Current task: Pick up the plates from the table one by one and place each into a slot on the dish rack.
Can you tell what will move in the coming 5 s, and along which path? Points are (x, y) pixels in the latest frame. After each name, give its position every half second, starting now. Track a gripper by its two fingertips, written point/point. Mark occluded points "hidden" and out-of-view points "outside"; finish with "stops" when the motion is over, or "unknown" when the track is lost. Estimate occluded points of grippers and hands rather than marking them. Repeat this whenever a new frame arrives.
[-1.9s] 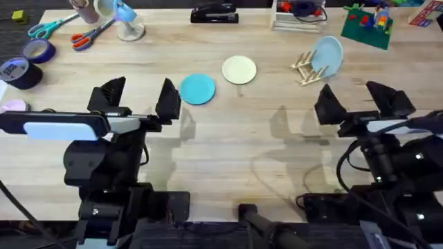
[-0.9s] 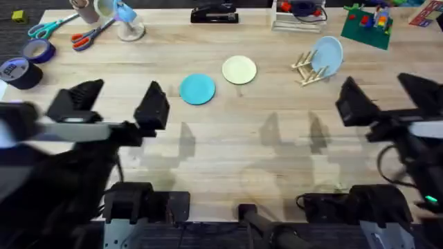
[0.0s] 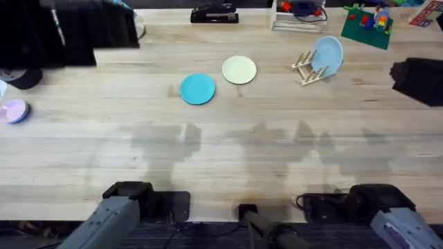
robot's left gripper: (59, 35)/(124, 32) (64, 20)/(128, 16) (97, 24)/(97, 24) (99, 30)/(99, 30) (142, 37)/(142, 37) (159, 45)/(159, 45) (182, 75)/(182, 75) (183, 77)/(183, 77) (179, 76)/(179, 76) (182, 84)/(182, 84) (189, 85)/(189, 85)
robot's right gripper: (401, 65)/outside (387, 68)/outside stops

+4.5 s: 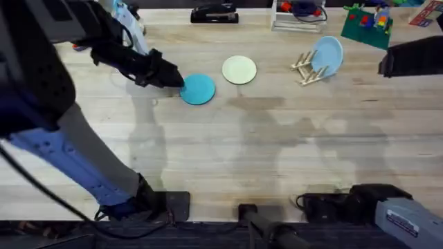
teal plate: (197, 89) (200, 85) (201, 84) (201, 84) (201, 84) (201, 84) (201, 84) (203, 85) (211, 85) (269, 48) (341, 20)
robot's left gripper: (182, 82)/(182, 82) (189, 85)/(189, 85) (189, 85)/(189, 85) (189, 85)/(189, 85) (189, 85)/(189, 85) (189, 85)/(189, 85) (189, 85)/(189, 85) (188, 85)/(188, 85) (182, 84)/(182, 84) (159, 64)/(159, 64) (144, 70)/(144, 70)
robot's right gripper: (387, 68)/outside (386, 68)/outside (343, 40)/(383, 51) (261, 42)/(292, 54) (216, 63)/(245, 73) (197, 75)/(224, 85) (198, 75)/(219, 85) (208, 80)/(208, 80) (215, 81)/(215, 81) (277, 39)/(277, 39) (371, 11)/(371, 11)

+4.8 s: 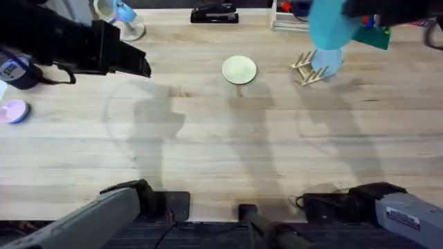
teal plate: (335, 19) (352, 22) (362, 24) (363, 25) (361, 29) (364, 32) (364, 33) (354, 35) (344, 36) (338, 35) (330, 43)
robot's left gripper: (147, 70)/(147, 70) (123, 68)/(158, 71) stops
robot's right gripper: (350, 10)/(350, 10) (377, 15)/(377, 15) (377, 15)/(377, 15) (377, 15)/(377, 15) (372, 24)/(372, 24) (378, 27)/(378, 27) (380, 25)/(380, 25) (364, 30)/(364, 30) (353, 28)/(353, 28) (346, 29)/(346, 29) (337, 37)/(337, 37)

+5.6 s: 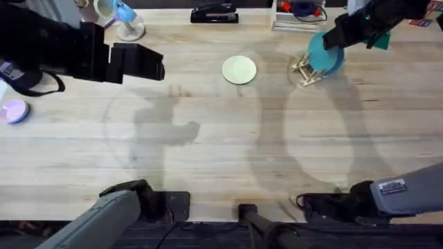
robot's left gripper: (121, 68)/(159, 71) (121, 68)/(159, 71) (121, 68)/(159, 71) (121, 68)/(159, 71) (121, 68)/(159, 71) (141, 67)/(146, 68) (169, 59)/(169, 59) (217, 52)/(217, 52) (224, 53)/(224, 53) (227, 56)/(227, 56) (227, 62)/(227, 62)
robot's right gripper: (329, 46)/(329, 46) (327, 47)/(330, 46) (328, 46)/(331, 44) (359, 20)/(375, 14) (364, 55)/(414, 49) (372, 56)/(423, 53) (372, 55)/(423, 52) (372, 55)/(423, 52) (371, 55)/(423, 52) (368, 56)/(418, 53) (368, 56)/(418, 53)

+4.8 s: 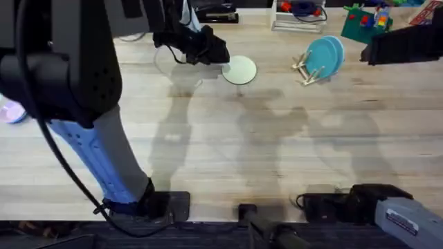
robot's right gripper: (368, 56)/(418, 53) (368, 55)/(418, 53) (368, 55)/(418, 53) (368, 55)/(418, 53) (368, 52)/(418, 51) (368, 47)/(417, 46) (313, 30)/(344, 38) (255, 44)/(280, 54) (243, 60)/(266, 71) (240, 56)/(261, 70) (246, 66)/(247, 66)

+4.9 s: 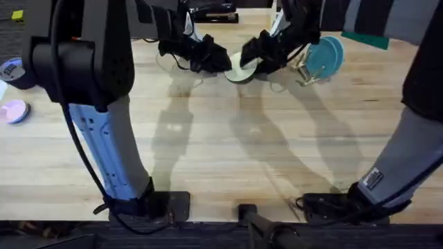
cream plate: (241, 66) (239, 63) (269, 49) (290, 44) (302, 45) (327, 34) (354, 29) (364, 26) (363, 23) (358, 24) (353, 25)
robot's left gripper: (229, 66)/(229, 66) (229, 65)/(229, 65) (222, 46)/(222, 46) (226, 38)/(226, 38) (200, 27)/(200, 27) (168, 74)/(168, 74) (134, 76)/(185, 97) stops
robot's right gripper: (244, 65)/(251, 70) (245, 64)/(245, 64) (251, 56)/(251, 56) (300, 47)/(300, 47) (305, 47)/(305, 47) (335, 32)/(335, 32) (366, 29)/(366, 29) (374, 29)/(374, 29) (370, 24)/(370, 24) (358, 24)/(358, 24) (361, 25)/(361, 25)

